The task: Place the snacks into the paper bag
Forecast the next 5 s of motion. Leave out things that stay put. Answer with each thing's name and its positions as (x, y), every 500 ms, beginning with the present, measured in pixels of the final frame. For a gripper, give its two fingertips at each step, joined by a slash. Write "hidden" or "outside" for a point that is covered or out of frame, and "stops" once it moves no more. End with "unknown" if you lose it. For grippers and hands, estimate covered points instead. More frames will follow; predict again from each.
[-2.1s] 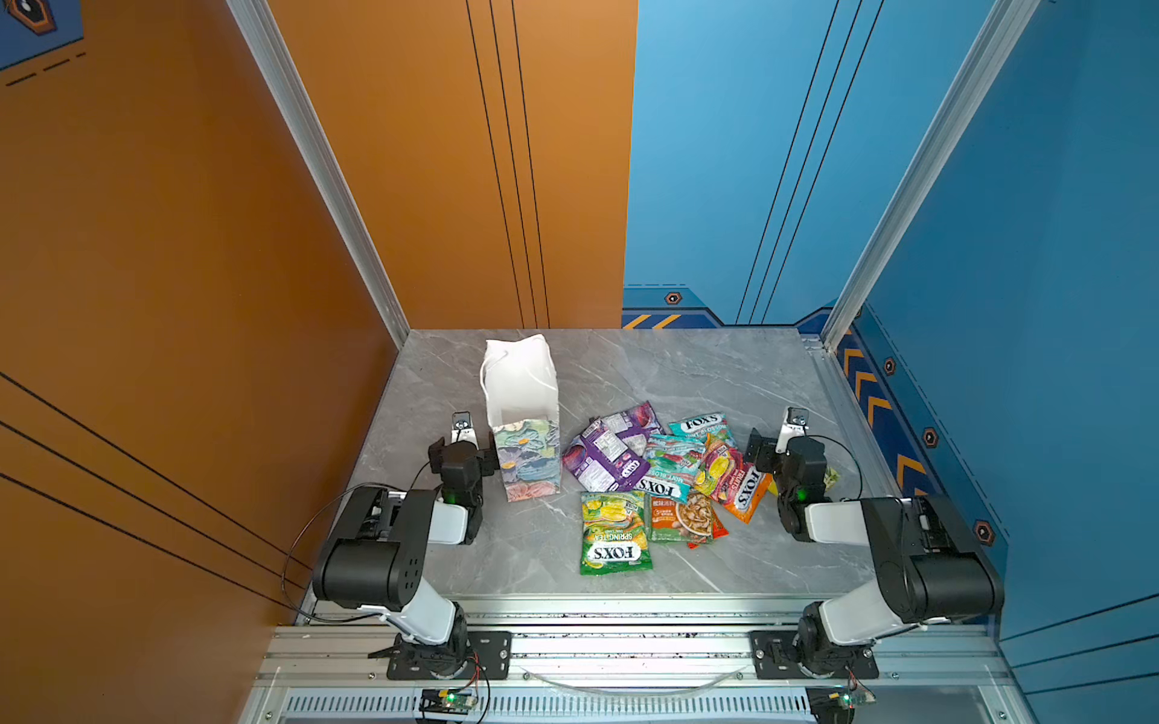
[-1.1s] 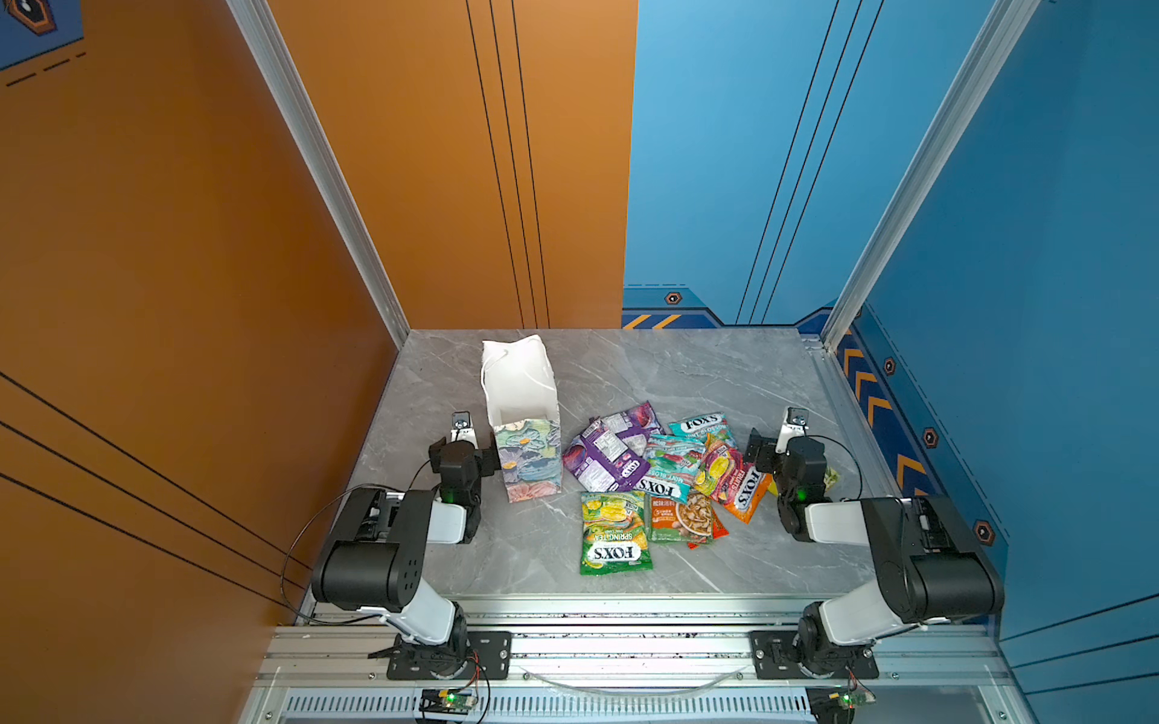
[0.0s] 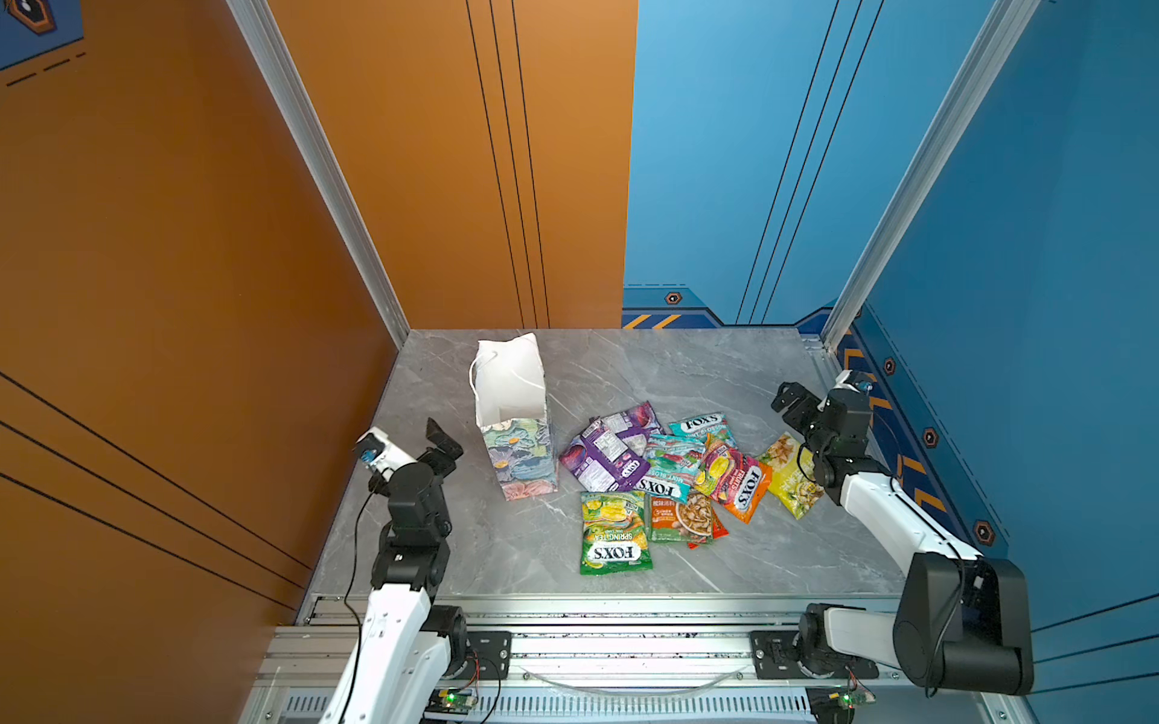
robot's left gripper: (392, 453)/(431, 422) (386, 425)/(420, 395) (435, 404)/(459, 388) (465, 421)/(493, 409) (470, 409)/(492, 402) (480, 403)/(480, 403) (489, 401)/(489, 401) (493, 402)/(493, 402) stops
robot's right gripper: (782, 386)/(816, 412) (749, 375)/(785, 396) (732, 380)/(772, 397) (731, 380)/(770, 397) (730, 384)/(769, 400) (720, 394)/(755, 408) (696, 455)/(721, 466) (657, 499)/(682, 510) (630, 505)/(653, 517) (615, 511)/(639, 520) (620, 511)/(629, 514)

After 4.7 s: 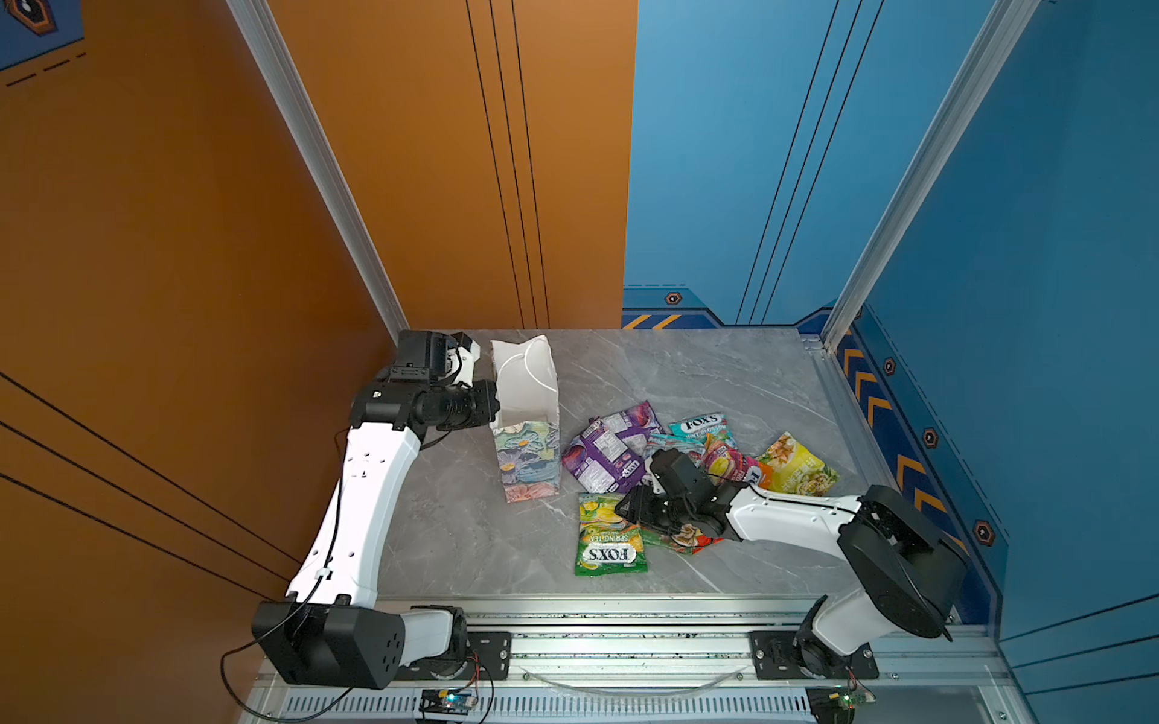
green and yellow Fox's candy bag: (610, 534) (608, 529) (627, 491) (614, 397) (602, 303) (578, 296) (551, 310) (561, 315) (551, 338) (530, 352) (528, 369)
robot's right gripper: (616, 511)/(637, 519) (618, 503)/(619, 503) (625, 462)/(627, 463) (633, 354)/(635, 354) (608, 270)/(610, 271) (559, 268)/(561, 268) (541, 287)/(543, 287) (569, 287)/(571, 287) (553, 319)/(555, 319) (530, 319)/(532, 319) (522, 344)/(524, 344)

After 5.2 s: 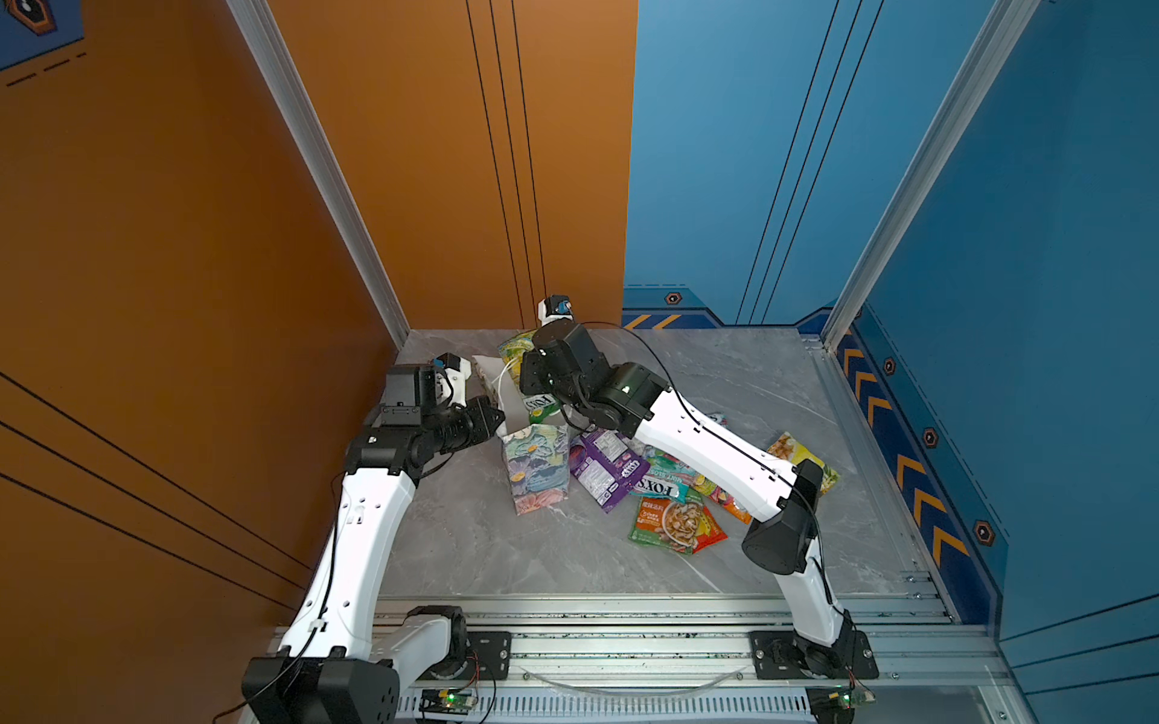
green and yellow Fox's candy bag: (532, 376) (529, 380) (525, 391) (525, 400) (519, 422) (516, 435) stops
robot's left gripper: (503, 416)/(503, 416) (502, 416)/(502, 416) (498, 416)/(498, 416) (495, 415)/(495, 415) (493, 415)/(493, 415) (492, 415)/(492, 415) (489, 415)/(489, 415) (498, 407)/(498, 407) (501, 404)/(502, 403) (479, 415)/(504, 408) (475, 423)/(502, 416)
robot's right gripper: (528, 356)/(531, 356) (525, 357)/(527, 357) (526, 374)/(528, 374) (518, 367)/(531, 371) (539, 341)/(559, 347) (622, 355)/(646, 360) (635, 411)/(658, 411) (628, 436)/(649, 434) (620, 450)/(640, 447) stops

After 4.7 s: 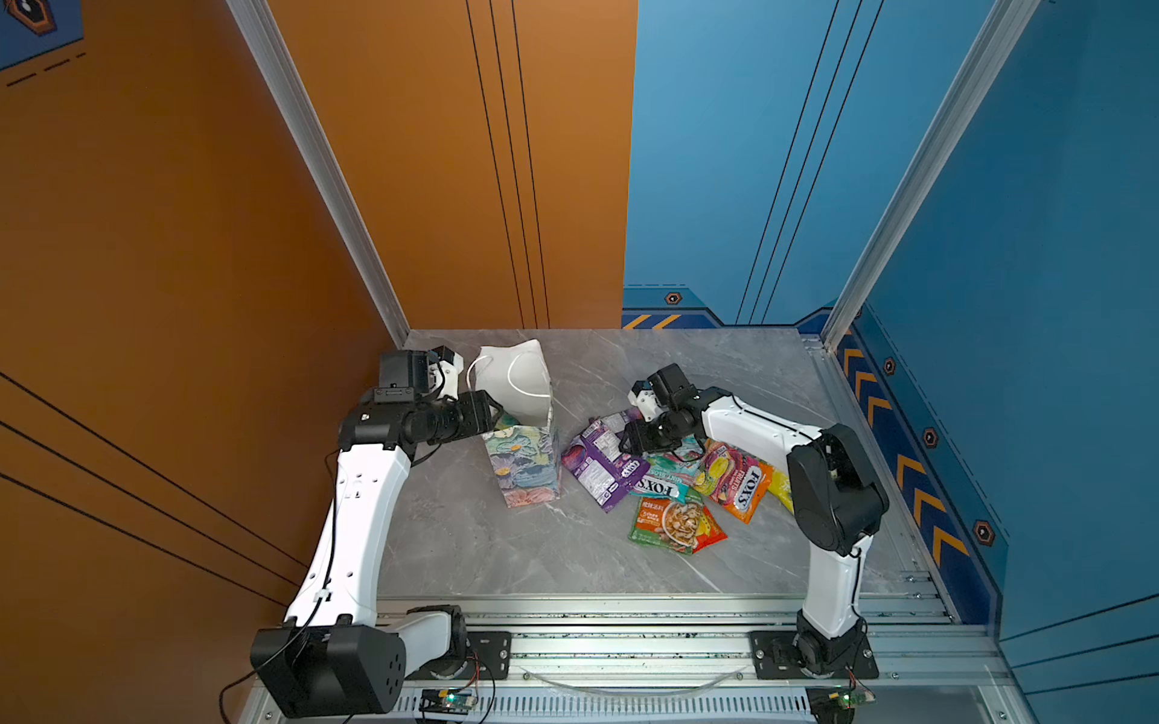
patterned paper bag: (520, 424) (519, 424) (518, 424) (517, 424) (520, 424) (536, 428) (548, 432) stops
green and yellow Fox's candy bag: (516, 440) (515, 440) (514, 440) (514, 440) (516, 441) (531, 444) (544, 447) stops
large purple snack bag: (605, 465) (604, 465) (603, 465) (603, 460) (615, 413) (614, 341) (601, 313) (583, 318) (581, 353) (569, 369) (549, 380)
robot's left gripper: (475, 418)/(502, 411) (476, 427)/(497, 421) (484, 425)/(489, 424) (487, 425)/(487, 425) (490, 425)/(490, 425) (504, 426)/(504, 426) (525, 430)/(525, 430) (522, 428)/(522, 428) (516, 426)/(516, 426) stops
robot's right gripper: (620, 449)/(641, 447) (618, 449)/(638, 446) (612, 457)/(630, 454) (617, 458)/(617, 458) (624, 403)/(624, 403) (614, 341)/(615, 341) (600, 294)/(601, 294) (583, 315)/(584, 315) (591, 340)/(592, 340) (572, 358)/(572, 357) (549, 370)/(550, 370)

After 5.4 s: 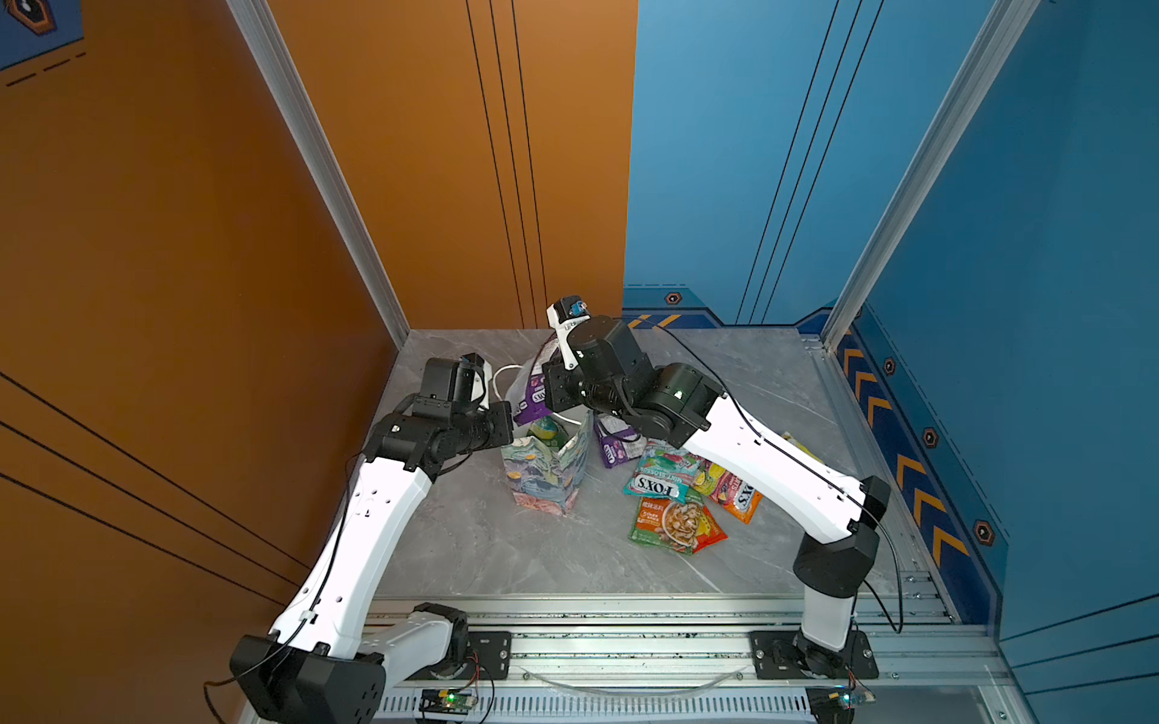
large purple snack bag: (541, 382) (536, 395) (538, 410) (541, 417) (550, 437) stops
robot's right gripper: (544, 368)/(545, 368) (540, 378)/(541, 378) (539, 388)/(540, 388) (539, 392)/(548, 390) (573, 372)/(595, 370) (648, 359)/(670, 363) (685, 402)/(712, 413) (692, 465)/(715, 480) (680, 468)/(698, 483) (671, 469)/(685, 482) (668, 457)/(673, 461)

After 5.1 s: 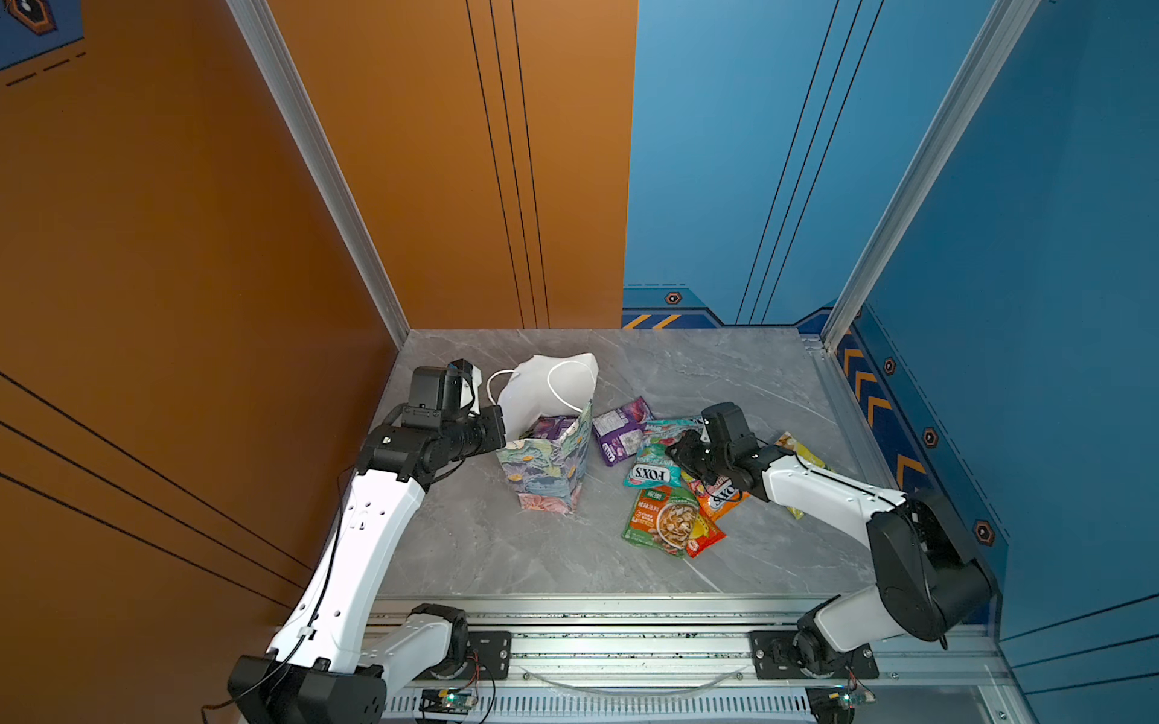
teal Fox's candy bag: (661, 453) (658, 451) (638, 466) (633, 465) (632, 469) (631, 469) (636, 437) (644, 393) (648, 348) (595, 300) (556, 308)
robot's right gripper: (668, 452)/(673, 457) (666, 448)/(672, 451) (642, 464)/(655, 471) (646, 451)/(660, 459) (648, 475)/(661, 484) (642, 474)/(654, 484) (637, 469)/(642, 473) (646, 432)/(651, 435) (656, 353)/(662, 355) (590, 308)/(596, 309) (553, 316)/(559, 316)

